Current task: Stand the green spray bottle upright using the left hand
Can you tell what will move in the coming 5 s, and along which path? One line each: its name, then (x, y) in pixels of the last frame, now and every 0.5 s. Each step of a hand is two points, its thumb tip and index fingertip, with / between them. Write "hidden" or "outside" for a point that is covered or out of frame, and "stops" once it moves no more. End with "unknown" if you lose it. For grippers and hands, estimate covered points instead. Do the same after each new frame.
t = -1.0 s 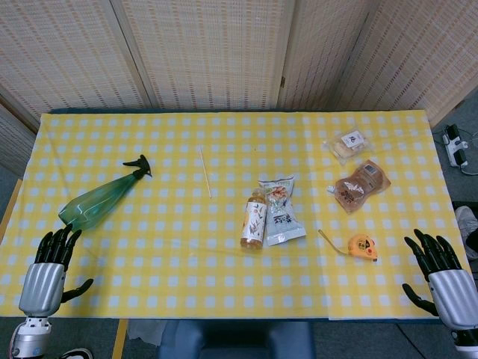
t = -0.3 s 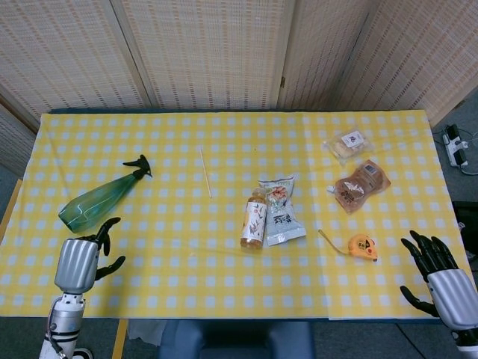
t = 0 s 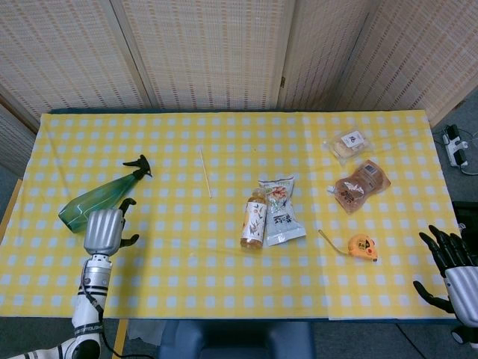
green spray bottle: (102, 198) (102, 198) (102, 198) (102, 198) (100, 198) (91, 196) (97, 172) (120, 162) (106, 172) (117, 181) (122, 185)
left hand: (138, 236)/(135, 203) (145, 203)/(139, 169) (137, 187)/(130, 161) (132, 184)/(125, 164) (130, 184)/(123, 166) (128, 182)/(121, 165) (123, 169)/(114, 143) (114, 166)/(104, 129) (99, 171)/(80, 148) (111, 181)/(95, 159) (117, 186)/(103, 163)
right hand: (415, 282)/(420, 233) (428, 274)/(438, 225) (432, 271)/(444, 222) (435, 270)/(449, 221) (441, 269)/(456, 220) (441, 268)/(458, 220) (438, 272)/(454, 223) (430, 275)/(443, 226) (428, 276)/(440, 227) (431, 278)/(444, 229) (431, 279)/(445, 230)

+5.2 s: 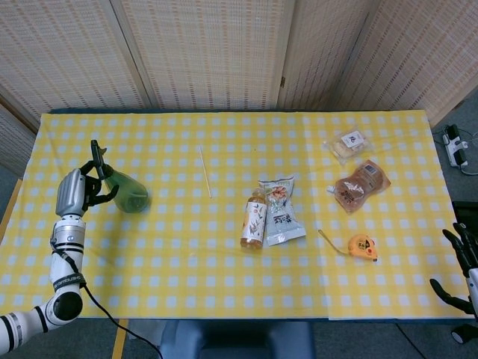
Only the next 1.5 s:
left hand: (117, 186)/(104, 164) (121, 193)/(106, 162) (108, 197)/(93, 165) (92, 203)/(78, 173)

